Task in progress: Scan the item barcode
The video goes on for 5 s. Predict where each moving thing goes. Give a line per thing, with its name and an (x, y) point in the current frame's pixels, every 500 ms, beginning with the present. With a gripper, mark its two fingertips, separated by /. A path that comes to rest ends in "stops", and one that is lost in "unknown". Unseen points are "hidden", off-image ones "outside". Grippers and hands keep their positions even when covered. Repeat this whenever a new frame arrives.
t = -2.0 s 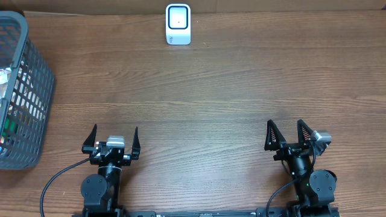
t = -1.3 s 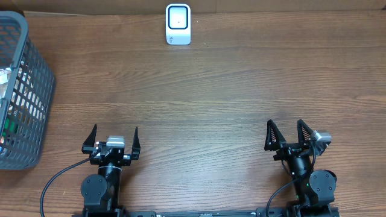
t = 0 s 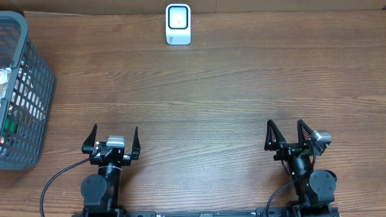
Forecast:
robot's left gripper: (97, 126)/(131, 128) (97, 126)/(131, 128) (97, 126)/(131, 128) (97, 126)/(131, 128) (97, 126)/(131, 128) (97, 126)/(131, 128) (97, 126)/(131, 128) (100, 126)/(133, 128) (100, 127)/(133, 128) (89, 107)/(126, 108) (64, 59)/(109, 57)

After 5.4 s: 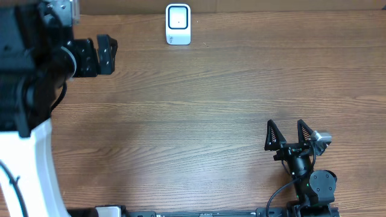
green-lidded jar: hidden hidden (8, 126) (8, 126) (8, 126) (8, 126) (8, 126) hidden hidden (125, 41) (177, 89)
robot's left gripper: (66, 47)/(110, 44) outside outside outside (1, 144)/(18, 121) (9, 135)/(20, 121) outside/(9, 116) outside outside (110, 52)/(130, 47) (169, 88)/(185, 87)

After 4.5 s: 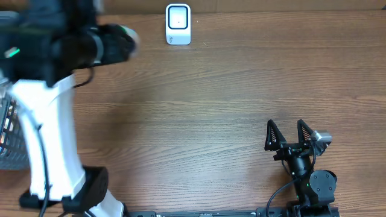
green-lidded jar: (125, 41) (177, 89) (186, 95) (191, 99) stops
robot's left gripper: (110, 52)/(130, 47) (169, 88)/(185, 87) (182, 100)/(197, 100) (176, 96)/(204, 94) (71, 57)/(107, 38) outside outside outside outside outside/(9, 141) (3, 148)/(4, 148)

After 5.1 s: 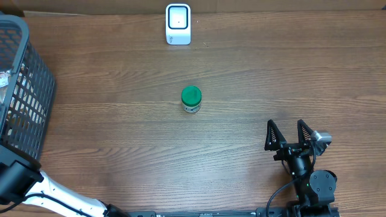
small orange packet: hidden (2, 43) (82, 53) (150, 88) (159, 105) stops
robot's left gripper: (6, 147)/(6, 146) outside (93, 41)/(94, 40) (156, 88)/(157, 88) (145, 93)/(168, 88) (11, 69)/(42, 39) outside outside outside/(6, 137) (4, 153)/(13, 143) (4, 154)/(12, 146)

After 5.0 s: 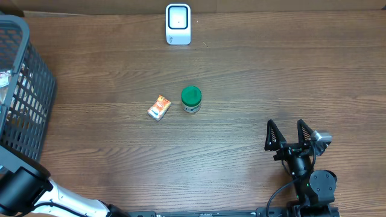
small teal packet: hidden hidden (13, 53) (88, 79) hidden hidden (144, 114) stops
robot's left gripper: (5, 154)/(11, 147) (4, 152)/(4, 152) outside (111, 74)/(111, 74) (143, 109)/(143, 109) (143, 113)/(147, 113) (141, 110)/(153, 109) (49, 35)/(66, 27) outside outside/(4, 89) (1, 119)/(26, 101)

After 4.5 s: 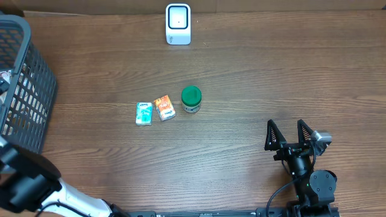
small teal packet: (144, 114) (144, 114) (144, 114) (144, 114) (144, 114) (144, 114) (144, 114) (144, 114) (144, 114) (146, 114) (158, 117)
brown and cream snack pouch: (12, 100) (12, 100) (12, 100) (12, 100) (9, 95) (2, 57) (43, 28) (103, 51) (109, 96) (118, 105) (130, 108)
robot's left gripper: outside/(2, 88) outside/(26, 101) (8, 118)/(29, 103) (18, 116)/(25, 111) (11, 117)/(20, 111) outside (12, 23)/(22, 16) (97, 71)/(105, 68) (100, 108)/(108, 107) (112, 113)/(120, 114) (126, 110)/(142, 111)

